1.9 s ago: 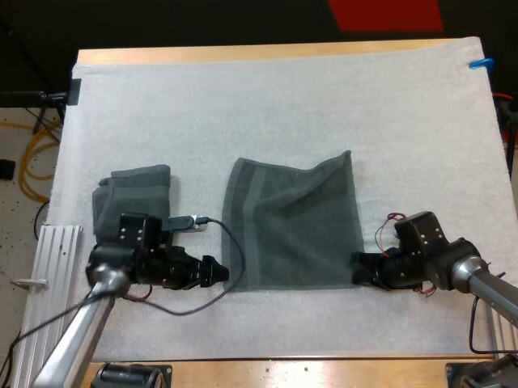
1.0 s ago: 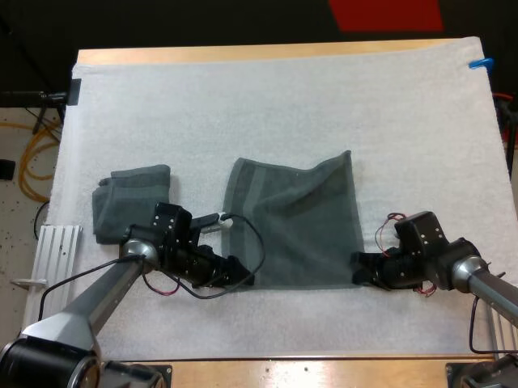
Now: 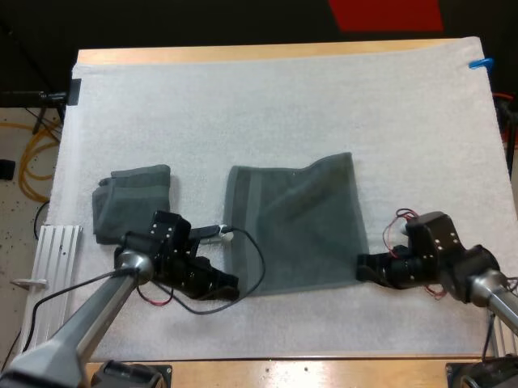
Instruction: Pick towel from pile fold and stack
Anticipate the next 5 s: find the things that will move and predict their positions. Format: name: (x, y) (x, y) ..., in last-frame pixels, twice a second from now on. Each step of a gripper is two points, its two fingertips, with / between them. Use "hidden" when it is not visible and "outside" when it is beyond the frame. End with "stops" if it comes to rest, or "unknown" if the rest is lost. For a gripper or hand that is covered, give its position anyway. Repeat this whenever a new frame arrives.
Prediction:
dark gray towel: (296, 229) (298, 240) (295, 228) (295, 220) stops
robot's left gripper: (239, 291)/(240, 291) (235, 306)/(235, 306) (255, 246)/(256, 245) (242, 222)/(242, 221) (240, 214)/(240, 214) (235, 204)/(247, 200) (219, 169)/(235, 172) (186, 230)/(213, 240) (179, 262)/(209, 272) stops
robot's right gripper: (363, 272)/(363, 272) (375, 285)/(375, 285) (351, 238)/(351, 238) (350, 210)/(350, 210) (354, 209)/(355, 209) (332, 178)/(362, 179) (343, 170)/(380, 159) (368, 210)/(408, 197) (378, 211)/(421, 202) (376, 205)/(409, 200) (363, 208)/(390, 203)

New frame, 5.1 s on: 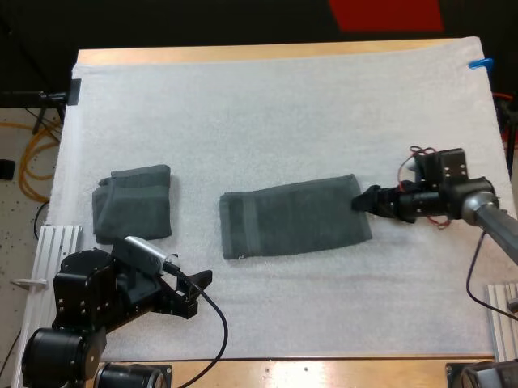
dark gray towel: (295, 218) (298, 220) (301, 221) (311, 222) (323, 223) (327, 224) stops
robot's left gripper: (179, 262)/(209, 272) (179, 262)/(209, 272) (179, 262)/(209, 272) (179, 262)/(209, 272) (179, 262)/(209, 272) (179, 263)/(209, 271) (179, 263)/(209, 271) (179, 258)/(209, 267) (181, 253)/(211, 261) (219, 240)/(250, 238) (275, 231)/(305, 220)
robot's right gripper: (358, 209)/(384, 204) (336, 215)/(359, 211) (354, 220)/(355, 219) (420, 212)/(421, 211) (353, 215)/(354, 215) (316, 220)/(319, 219) (296, 229)/(323, 215) (278, 257)/(301, 246) (278, 245)/(299, 228) (323, 227)/(354, 194) (349, 252)/(383, 220)

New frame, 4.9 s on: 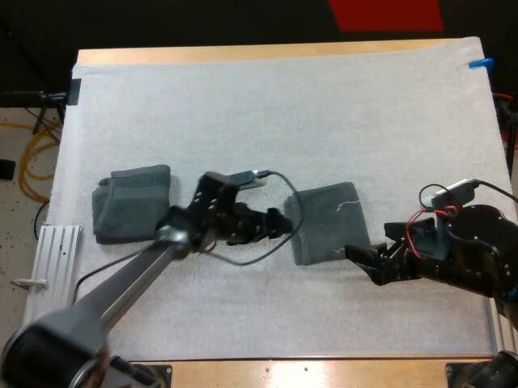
dark gray towel: (327, 225) (331, 226) (335, 226) (289, 199) (205, 186) (143, 202) (130, 186) (128, 179) (128, 185) (128, 190) (129, 195)
robot's left gripper: (267, 232)/(296, 221) (298, 229)/(327, 213) (316, 240)/(342, 227) (318, 215)/(320, 215) (184, 189)/(186, 189) (132, 194)/(134, 195) (118, 179)/(120, 179) (114, 171)/(122, 171) (94, 169)/(116, 169) (117, 199)/(137, 197) (114, 169)/(136, 168)
robot's right gripper: (349, 252)/(383, 220) (351, 255)/(385, 223) (354, 250)/(391, 219) stops

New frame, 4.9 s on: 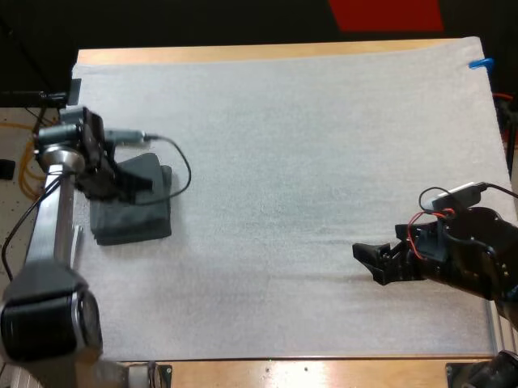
robot's left gripper: (117, 190)/(138, 188) (133, 137)/(158, 139) (130, 154)/(157, 160) (103, 204)/(131, 209) (70, 291)/(101, 294) (89, 336)/(117, 342) (97, 288)/(125, 293) (121, 276)/(146, 279) (120, 275)/(145, 279) (101, 277)/(127, 275) (101, 277)/(127, 275)
robot's right gripper: (357, 252)/(394, 222) (348, 236)/(385, 206) (423, 169)/(471, 152) (474, 202)/outside (495, 260)/outside (475, 293)/outside (466, 264)/outside (452, 270)/(508, 254) stops

